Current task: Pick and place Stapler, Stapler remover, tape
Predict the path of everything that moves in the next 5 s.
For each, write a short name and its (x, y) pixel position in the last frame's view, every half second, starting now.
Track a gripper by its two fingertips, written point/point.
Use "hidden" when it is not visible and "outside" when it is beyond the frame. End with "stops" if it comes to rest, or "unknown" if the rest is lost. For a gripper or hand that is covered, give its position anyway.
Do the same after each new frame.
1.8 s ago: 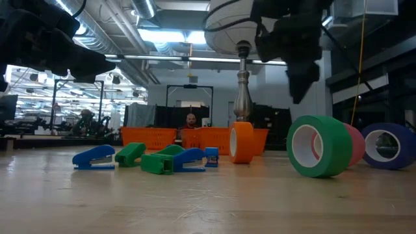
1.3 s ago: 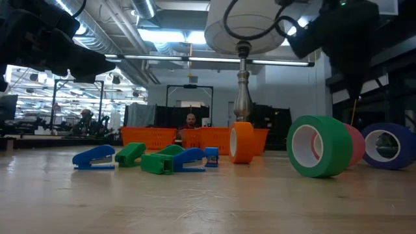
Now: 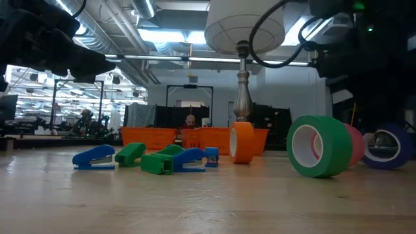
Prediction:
dark blue tape roll: (386, 146) (390, 147) (357, 139) (296, 118) (250, 104) (253, 114) (256, 125) hidden hidden hidden hidden
right gripper: (393, 135)/(375, 136) (384, 134)/(380, 136) (355, 130)/(353, 132) (296, 109)/(296, 111) (250, 96)/(252, 97) (252, 109)/(254, 110) (255, 122)/(257, 123) (253, 127)/(259, 128) (245, 126)/(256, 126) (218, 106)/(227, 108) (208, 94)/(217, 99)

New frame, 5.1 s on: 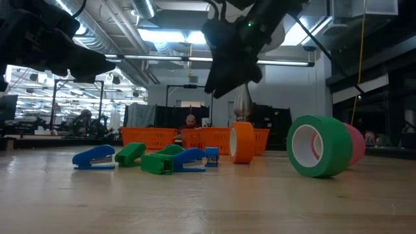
right gripper: (207, 92)/(216, 98) (206, 89)/(216, 95) (206, 85)/(215, 92) (205, 81)/(215, 90) (202, 75)/(214, 89) (201, 77)/(215, 94) (202, 85)/(216, 102) (202, 93)/(217, 110) (217, 89)/(233, 102) (236, 82)/(251, 90) (255, 75)/(270, 78)

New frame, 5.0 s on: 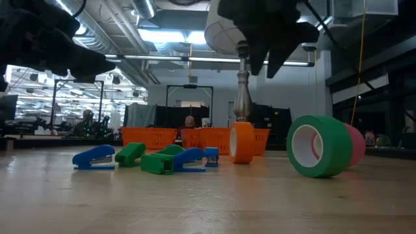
orange tape roll: (242, 142) (242, 142) (242, 142) (246, 146) (253, 151) (256, 153) (252, 138) (238, 101) (220, 123) hidden hidden
right gripper: (255, 75)/(270, 78) (237, 95)/(254, 102) (233, 112)/(250, 119) (236, 130)/(253, 134) (237, 150)/(256, 149) (238, 161)/(256, 157) (238, 143)/(248, 141) (228, 99)/(235, 101) (216, 118)/(222, 120) (216, 126)/(220, 125) (227, 115)/(230, 115)

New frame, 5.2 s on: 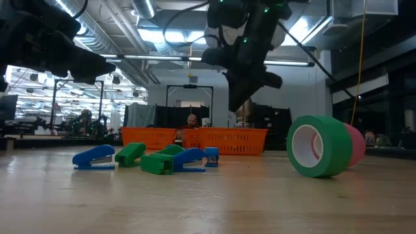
green tape roll: (319, 146) (319, 146) (319, 146) (319, 146) (319, 146) (319, 146) (319, 146) (316, 146) (296, 143) (266, 125) (242, 103)
right gripper: (231, 111)/(235, 111) (246, 112)/(249, 112) (270, 113)/(272, 113) (274, 103)/(278, 103) (298, 94)/(303, 94) (298, 90)/(317, 96) (295, 115)/(323, 121) (292, 132)/(319, 134) (276, 131)/(298, 132) (250, 115)/(268, 116) (232, 94)/(246, 95)

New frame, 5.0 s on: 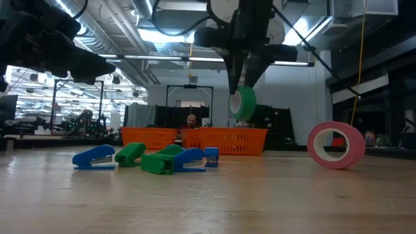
green tape roll: (242, 103) (251, 108) (255, 115) (252, 121) (253, 121) hidden hidden hidden hidden hidden hidden
pink tape roll: (336, 145) (336, 145) (336, 145) (336, 145) (336, 145) (336, 145) (336, 145) (336, 145) (336, 145) (336, 145) (298, 129)
right gripper: (232, 94)/(246, 95) (243, 101)/(255, 101) (247, 110)/(258, 110) (245, 117)/(256, 116) (245, 118)/(260, 117) (246, 118)/(273, 116) (264, 109)/(294, 105) (309, 117)/(333, 111) (315, 134)/(340, 126) (309, 153)/(338, 142) (276, 134)/(302, 126)

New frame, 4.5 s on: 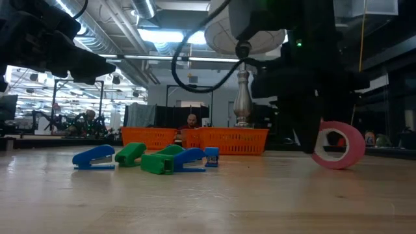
pink tape roll: (336, 145) (298, 129) (260, 112) (230, 99) (216, 94) (217, 99) (221, 112) (226, 127) hidden hidden hidden
right gripper: (309, 153)/(338, 142) (276, 134)/(302, 126) (244, 115)/(266, 109) (218, 100)/(238, 96) (206, 94)/(224, 91) (208, 99)/(225, 96) (214, 109)/(229, 108) (220, 113)/(234, 115) (229, 99)/(243, 100) (248, 93)/(263, 93) (266, 85)/(281, 85)

